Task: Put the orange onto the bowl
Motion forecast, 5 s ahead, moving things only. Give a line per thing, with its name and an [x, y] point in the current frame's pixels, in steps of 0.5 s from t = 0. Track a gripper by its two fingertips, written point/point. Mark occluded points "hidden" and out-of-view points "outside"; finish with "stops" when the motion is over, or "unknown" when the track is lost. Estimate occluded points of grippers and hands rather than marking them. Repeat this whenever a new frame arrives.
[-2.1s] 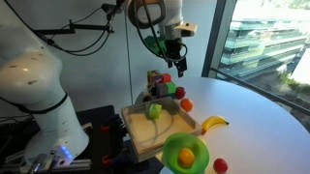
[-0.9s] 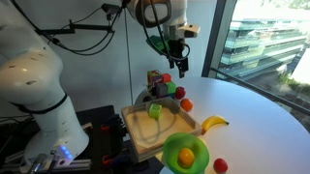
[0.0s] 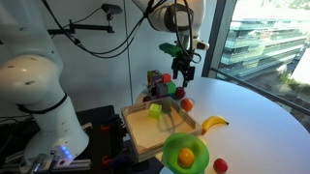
orange: [186, 105] [186, 105] [186, 105] [186, 105] [186, 105] [186, 105] [186, 105] [188, 106] [190, 104] [193, 101] [194, 99]
gripper: [184, 87]/[175, 80] [186, 94]/[177, 87] [190, 97]/[182, 90] [191, 101]/[183, 93] [190, 104]/[182, 96] [191, 106]/[182, 98] [189, 109]/[181, 101] [188, 109]/[182, 103] [189, 109]/[183, 103] [193, 103]/[187, 97] [194, 102]/[189, 95]

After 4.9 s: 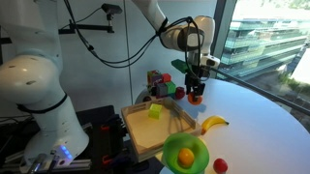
orange: [195, 98] [191, 108] [186, 118] [183, 128] [184, 136] [184, 139] [180, 148] [176, 154] stops
yellow round fruit: [186, 158] [186, 158] [186, 158] [186, 158] [186, 158] [186, 158] [188, 159] [191, 161] stops
gripper: [194, 101]/[188, 95] [194, 106]/[189, 99] [186, 118]/[183, 109] [175, 132]/[175, 121] [178, 140]/[178, 127] [177, 144]/[178, 130] [175, 148]/[176, 131] [175, 145]/[176, 128] [177, 125]/[176, 111] [179, 103]/[174, 92] [180, 86]/[173, 77]

